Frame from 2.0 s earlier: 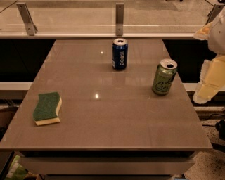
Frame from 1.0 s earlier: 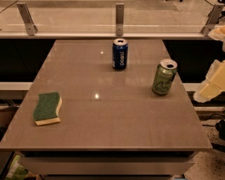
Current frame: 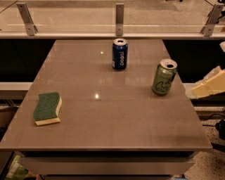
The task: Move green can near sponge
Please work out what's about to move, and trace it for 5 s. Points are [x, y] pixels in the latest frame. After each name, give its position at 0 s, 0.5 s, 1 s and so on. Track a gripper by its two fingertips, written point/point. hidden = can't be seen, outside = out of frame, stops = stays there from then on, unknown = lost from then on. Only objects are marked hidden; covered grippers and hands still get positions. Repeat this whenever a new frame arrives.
robot gripper: [188, 94]/[221, 45] [182, 93]/[218, 50] [176, 92]/[212, 55] [171, 91]/[205, 57] [164, 91]/[196, 59] [161, 93]/[191, 64] [157, 95]/[186, 66] [154, 93]/[183, 64] [152, 89]/[178, 63] [151, 85]/[173, 63] [152, 82]/[170, 65]

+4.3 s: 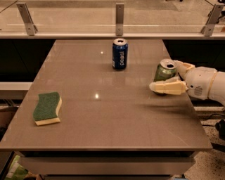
green soda can: [165, 77] [163, 77] [162, 77] [160, 77] [155, 78] [149, 78] [139, 79] [130, 82] [123, 85] [118, 86] [116, 86]
robot gripper: [151, 86]/[174, 63] [151, 83]/[171, 64] [152, 80]/[168, 66] [150, 78]/[165, 67] [146, 78]/[161, 67] [140, 79]/[155, 67] [130, 81]/[144, 67] [121, 83]/[135, 70] [113, 87]/[126, 73] [108, 88]/[122, 74] [107, 88]/[120, 74]

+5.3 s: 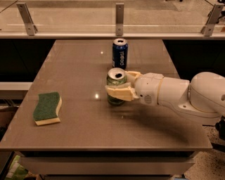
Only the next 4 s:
green soda can: [116, 86] [114, 86] [107, 86] [99, 87] [90, 89] [85, 89] stops
robot gripper: [107, 88]/[120, 74] [104, 88]/[118, 73] [97, 89]/[111, 74] [88, 90]/[102, 74] [80, 92]/[93, 75] [75, 92]/[88, 76] [74, 93]/[88, 76] [74, 93]/[87, 76] [73, 95]/[87, 76]

